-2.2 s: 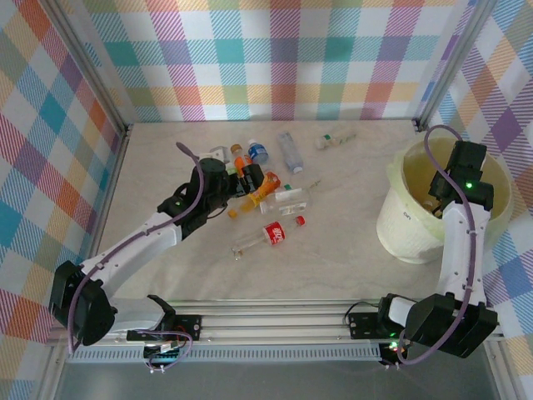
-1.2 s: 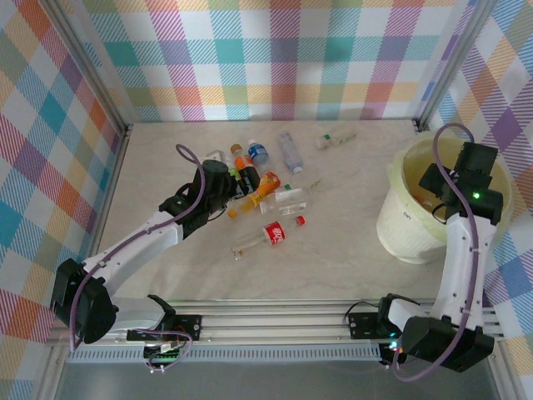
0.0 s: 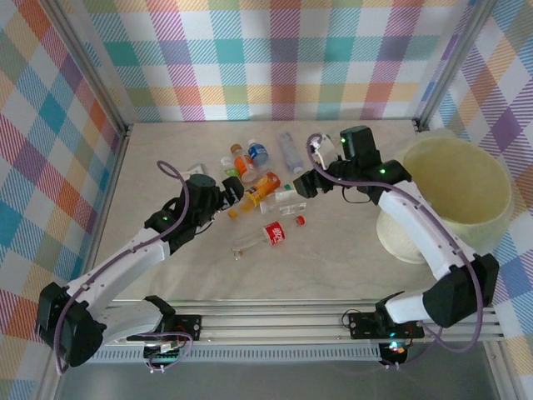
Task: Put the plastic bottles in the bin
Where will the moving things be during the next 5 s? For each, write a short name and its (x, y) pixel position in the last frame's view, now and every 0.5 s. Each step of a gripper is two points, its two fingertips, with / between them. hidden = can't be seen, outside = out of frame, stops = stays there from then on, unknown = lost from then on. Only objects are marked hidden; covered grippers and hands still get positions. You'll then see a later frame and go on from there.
clear bottle with white label: (284, 202) (284, 202) (283, 199) (282, 192) (281, 186) (286, 160) (363, 122) (441, 120) (436, 159) (429, 174) (422, 173)
robot's left gripper: (209, 196)/(235, 183) (193, 210)/(218, 195) (198, 222)/(222, 207) (201, 221)/(226, 207) (203, 219)/(228, 207) (213, 207)/(237, 197) (219, 206)/(243, 196) (222, 204)/(246, 194) (224, 206)/(248, 195) (227, 209)/(250, 198) (227, 212)/(251, 201)
robot's right gripper: (295, 181)/(314, 166) (292, 210)/(298, 186) (294, 213)/(292, 190) (291, 205)/(289, 191) (291, 194)/(291, 179) (293, 175)/(302, 161) (354, 139)/(370, 133) (427, 134)/(445, 139) (433, 171)/(449, 180) (415, 184)/(428, 193) (407, 180)/(418, 190)

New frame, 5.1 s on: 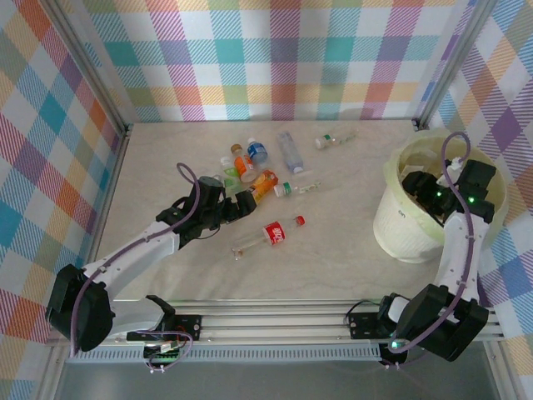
clear bottle with white label: (421, 173) (419, 190) (417, 192) hidden hidden hidden hidden hidden hidden hidden (416, 191)
bottle with lime green label: (232, 175) (232, 175) (232, 175) hidden hidden hidden hidden hidden hidden hidden (289, 175)
robot's left gripper: (226, 213)/(251, 202) (224, 218)/(249, 206) (218, 218)/(245, 208) (216, 213)/(244, 206) (214, 194)/(241, 187) (223, 188)/(245, 183) (226, 188)/(242, 185) (224, 190)/(238, 188) (221, 178)/(236, 175) (254, 186)/(269, 190) (278, 189)/(292, 199)
robot's right gripper: (405, 181)/(417, 192) (408, 180)/(430, 198) (419, 169)/(446, 188) (379, 156)/(402, 160) (337, 177)/(355, 170) (339, 181)/(358, 172) (343, 170)/(365, 170) (342, 172)/(360, 173) (324, 172)/(339, 173) (317, 163)/(334, 164) (292, 175)/(308, 172)

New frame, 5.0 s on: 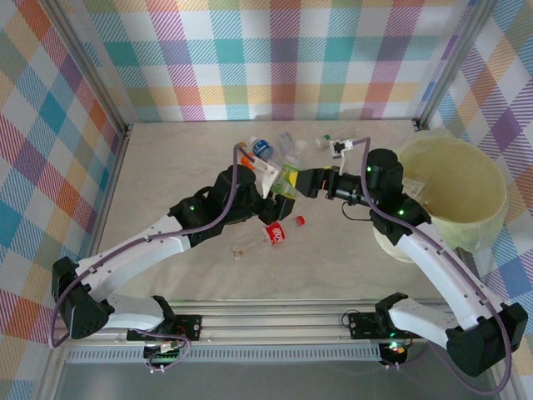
bottle with lime green label: (289, 175) (293, 177) (297, 178) (300, 178) (301, 177) hidden hidden hidden hidden hidden (451, 206)
orange-label bottle with gold cap: (248, 161) (244, 162) (240, 163) (235, 165) (229, 166) (223, 168) (217, 169) (213, 170) stops
robot's left gripper: (278, 189)/(292, 199) (285, 189)/(298, 200) (286, 191)/(299, 202) (287, 190)/(300, 201) (280, 185)/(304, 202) (245, 177)/(277, 186) (225, 179)/(258, 179) (204, 189)/(236, 181) (198, 197)/(228, 185) stops
robot's right gripper: (292, 174)/(308, 172) (291, 170)/(311, 172) (286, 169)/(300, 174) (286, 171)/(295, 174) (306, 163)/(317, 166) (352, 138)/(370, 137) (406, 126)/(429, 127) (436, 154)/(459, 157) (465, 181)/(487, 186) (470, 189)/(494, 194) (465, 185)/(498, 192)

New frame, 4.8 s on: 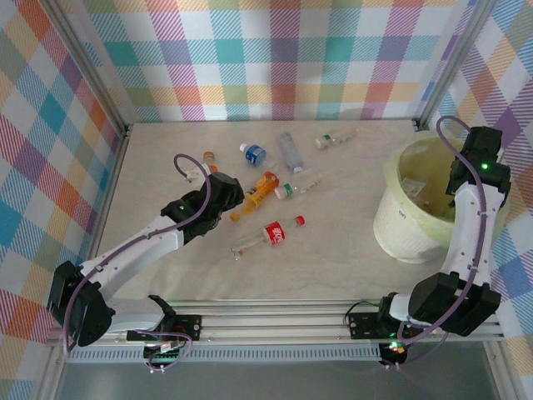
orange-label bottle with gold cap: (211, 171) (212, 171) (212, 171) (212, 171) (212, 171) (214, 170) (214, 171) (215, 173) (233, 170) (259, 166) (286, 162)
robot's left gripper: (201, 198)/(231, 186) (201, 198)/(230, 185) (191, 199)/(219, 184) (189, 198)/(216, 186) (196, 189)/(220, 179) (209, 186)/(225, 180) (212, 190)/(225, 185) (214, 193)/(227, 188) (233, 186)/(245, 183) (263, 182)/(272, 185) (286, 182)/(294, 189)
robot's right gripper: (467, 189)/(497, 196) (445, 166)/(483, 172) (364, 148)/(405, 145) (297, 166)/(330, 161) (295, 173)/(326, 169) (295, 176)/(324, 174) (291, 184)/(319, 183) (291, 183)/(318, 182) (290, 183)/(314, 184) (276, 170)/(292, 168) (272, 161)/(282, 160)

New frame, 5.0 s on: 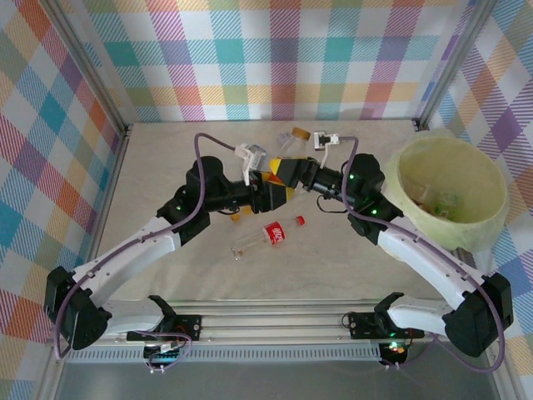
orange-label bottle with gold cap: (286, 162) (296, 168) (301, 169) (351, 160) (403, 154) hidden (454, 193) (454, 202) (450, 208) stops
robot's left gripper: (286, 182)/(294, 189) (294, 185)/(301, 193) (295, 182)/(305, 194) (279, 173)/(298, 185) (263, 170)/(288, 175) (261, 176)/(287, 178) (257, 180)/(284, 179) (258, 184)/(285, 181) (256, 185)/(283, 181) (254, 187)/(281, 182) (235, 200)/(263, 192)
robot's right gripper: (272, 161)/(282, 160) (286, 161)/(291, 159) (290, 162)/(298, 160) (318, 146)/(332, 145) (385, 138)/(410, 137) (430, 147)/(456, 149) (454, 173)/(477, 179) (455, 191)/(477, 199) (442, 183)/(477, 196) (432, 166)/(469, 184) (376, 152)/(401, 160)

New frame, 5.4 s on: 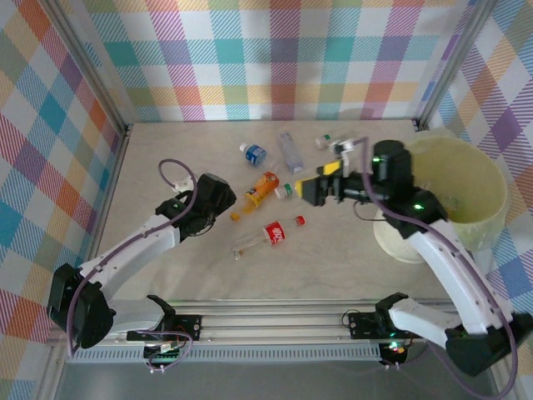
Coca-Cola bottle with red label: (267, 237) (267, 237) (267, 237) (266, 234) (264, 231) (273, 213) (313, 182) (354, 173) (394, 171) (434, 168) (423, 173)
robot's left gripper: (198, 212)/(224, 193) (178, 222)/(201, 199) (174, 231)/(196, 208) (171, 238)/(192, 214) (170, 234)/(192, 211) (201, 208)/(223, 192) (253, 191)/(275, 187) (254, 190)/(276, 186) (251, 190)/(274, 186) (249, 193)/(273, 189) (247, 193)/(271, 188)
robot's right gripper: (298, 183)/(317, 171) (253, 235)/(264, 209) (251, 260)/(245, 231) (255, 259)/(246, 239) (252, 250)/(247, 236) (253, 216)/(257, 199) (294, 169)/(308, 158) (364, 116)/(383, 111) (456, 102)/(476, 108) (439, 140)/(454, 147) (414, 150)/(433, 157)

